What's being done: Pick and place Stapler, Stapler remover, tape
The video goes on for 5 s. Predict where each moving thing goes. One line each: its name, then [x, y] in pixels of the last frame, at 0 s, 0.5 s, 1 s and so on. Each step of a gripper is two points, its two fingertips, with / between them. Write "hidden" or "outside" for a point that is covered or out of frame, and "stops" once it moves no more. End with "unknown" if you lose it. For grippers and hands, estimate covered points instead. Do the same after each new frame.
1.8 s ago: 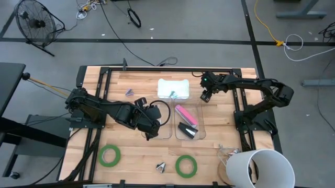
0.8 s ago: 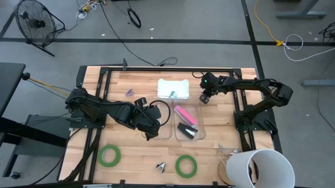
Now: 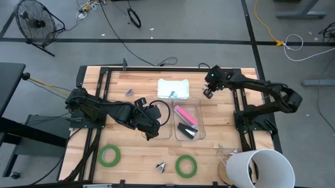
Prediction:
blue-grey staple remover: [205, 89] [198, 84] [183, 84] [178, 84] [178, 85] [178, 89] stops
robot's right gripper: [208, 86]/[208, 86] [200, 81]/[200, 81] [186, 81]/[186, 81] [181, 82]/[181, 82] [180, 83]/[181, 82] [178, 88]/[180, 83] [187, 119]/[186, 113] [193, 149]/[192, 143] [194, 162]/[192, 157] [192, 164]/[191, 157] [191, 167]/[189, 159]

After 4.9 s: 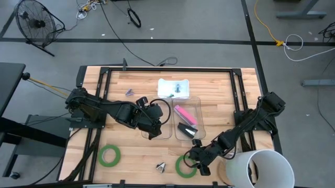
green tape roll: [186, 166] [186, 166] [186, 166] [186, 165] [184, 158] [181, 151] [181, 141] [182, 129] [182, 121] [181, 118] [179, 116]
robot's left gripper: [157, 112]/[160, 118] [157, 112]/[160, 118] [157, 114]/[159, 120] [157, 115]/[159, 121] [157, 115]/[159, 121] [158, 119]/[160, 125] [171, 125]/[173, 131] [173, 121]/[176, 127] [175, 120]/[177, 125] [174, 120]/[176, 124] [171, 120]/[173, 124]
robot's right gripper: [191, 167]/[189, 158] [191, 168]/[189, 160] [186, 163]/[184, 155] [185, 162]/[184, 155] [184, 160]/[184, 158] [181, 158]/[181, 155] [180, 126]/[181, 123] [183, 115]/[184, 112] [182, 109]/[183, 107] [180, 105]/[181, 102] [179, 106]/[180, 101]

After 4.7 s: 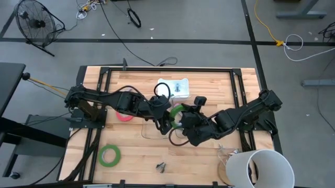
green tape roll: [180, 117] [179, 116] [167, 114] [158, 113] [159, 115] [158, 117] [157, 119] [159, 121] stops
robot's left gripper: [173, 120]/[175, 124] [168, 120]/[170, 123] [152, 119]/[154, 122] [151, 115]/[154, 118] [153, 117]/[155, 120] [153, 119]/[154, 121] [151, 118]/[155, 123] [146, 114]/[151, 121] [133, 104]/[137, 111] [125, 111]/[129, 118] [123, 116]/[127, 123]
robot's right gripper: [180, 104]/[181, 102] [179, 106]/[181, 99] [185, 101]/[187, 95] [201, 94]/[203, 89] [203, 95]/[205, 91] [203, 96]/[205, 92] [203, 96]/[205, 92] [203, 96]/[205, 92] [203, 96]/[205, 92] [203, 96]/[205, 92] [201, 99]/[203, 95]

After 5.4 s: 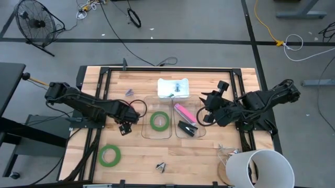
red tape roll: hidden hidden [125, 112] [124, 113] [121, 116] [120, 117] [121, 117] [135, 117] [149, 118] [154, 116] [159, 114]
robot's left gripper: [123, 118]/[126, 126] [121, 112]/[124, 120] [122, 112]/[125, 119] [123, 114]/[126, 121] [126, 116]/[129, 123] [126, 119]/[128, 123] [126, 122]/[127, 124] [131, 119]/[133, 121] [152, 122]/[153, 125] [157, 120]/[158, 122] [163, 118]/[164, 120]

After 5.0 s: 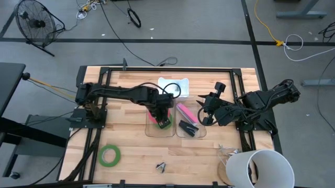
red tape roll: [159, 114] [159, 116] [163, 120] stops
robot's left gripper: [163, 118]/[164, 120] [163, 121]/[164, 123] [162, 120]/[165, 128] [146, 89]/[150, 96] [129, 78]/[135, 81] [124, 84]/[130, 87] [125, 86]/[131, 88] [125, 89]/[132, 91] [127, 91]/[133, 93] [134, 93]/[135, 93] [146, 80]/[146, 81]

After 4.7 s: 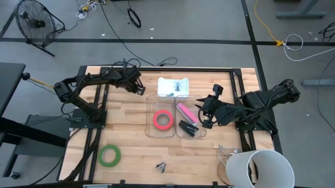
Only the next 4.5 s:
robot's left gripper: [137, 90]/[138, 91] [152, 75]/[153, 75] [169, 75]/[169, 76] [172, 80]/[173, 80] [171, 81]/[174, 84] [165, 96]/[167, 98] [134, 128]/[136, 131] [116, 145]/[117, 149] [107, 149]/[107, 153] [112, 141]/[112, 145]

